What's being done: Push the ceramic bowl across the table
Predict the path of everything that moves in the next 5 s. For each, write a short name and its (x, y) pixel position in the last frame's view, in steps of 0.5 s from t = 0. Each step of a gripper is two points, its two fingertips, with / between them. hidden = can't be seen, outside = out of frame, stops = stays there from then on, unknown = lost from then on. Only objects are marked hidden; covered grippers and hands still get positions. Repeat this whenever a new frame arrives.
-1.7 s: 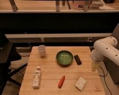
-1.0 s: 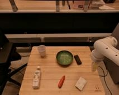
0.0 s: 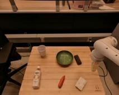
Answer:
robot's right gripper: (93, 70)/(89, 56) (90, 67)/(87, 54) (88, 67)/(85, 54) (87, 66)/(84, 53) (85, 65)/(81, 52) (83, 64)/(80, 52) (82, 64)/(78, 52) (81, 64)/(78, 52) (80, 63)/(77, 52) (79, 61)/(77, 55) (78, 59)/(77, 58)

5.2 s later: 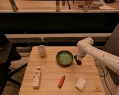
robot's right gripper: (77, 59)/(77, 58) (77, 59)/(76, 58) (74, 59)/(74, 58) (72, 59)/(71, 58) (68, 59)/(67, 58) (68, 59)/(68, 58) (68, 59)/(68, 59) (68, 59)/(67, 59) (67, 60)/(67, 59) (67, 60)/(67, 59) (66, 60)/(65, 60)

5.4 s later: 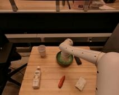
robot's right gripper: (65, 61)/(64, 60) (63, 61)/(63, 60) (62, 61)/(62, 60) (62, 61)/(61, 60) (61, 61)/(61, 61) (61, 61)/(60, 61) (60, 61)/(59, 61) (59, 62)/(59, 61) (59, 62)/(58, 62) (58, 62)/(57, 62) (57, 62)/(57, 62)

